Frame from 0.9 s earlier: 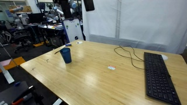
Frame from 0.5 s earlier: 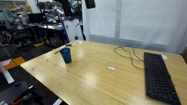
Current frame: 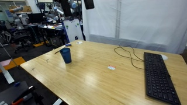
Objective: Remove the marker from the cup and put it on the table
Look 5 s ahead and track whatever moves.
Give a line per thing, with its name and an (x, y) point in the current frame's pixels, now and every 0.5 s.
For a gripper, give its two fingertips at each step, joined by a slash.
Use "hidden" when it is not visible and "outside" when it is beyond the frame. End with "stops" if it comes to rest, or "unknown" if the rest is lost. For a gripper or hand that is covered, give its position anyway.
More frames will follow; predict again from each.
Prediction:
gripper: (91, 8)/(70, 16) (70, 14)/(56, 16) (68, 29)/(55, 29) (67, 33)/(57, 31) (67, 33)/(57, 31) (66, 38)/(59, 35) (66, 43)/(63, 38) (64, 44)/(62, 41) (65, 46)/(64, 44) (65, 49)/(64, 48) (64, 51)/(64, 49)

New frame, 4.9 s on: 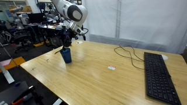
black and white marker: (65, 56) (65, 56) (65, 56) (64, 56) (64, 47) (66, 36) (76, 39) (83, 51) (82, 56) (82, 60) (82, 61)
gripper: (64, 51)/(64, 49) (63, 52)/(63, 50) (62, 54)/(61, 52) (62, 53)/(62, 52) (64, 47)/(63, 46) (61, 28)/(61, 28) (74, 35)/(73, 35) (79, 52)/(79, 52) (76, 56)/(76, 55) (77, 60)/(77, 59) (78, 61)/(76, 58)

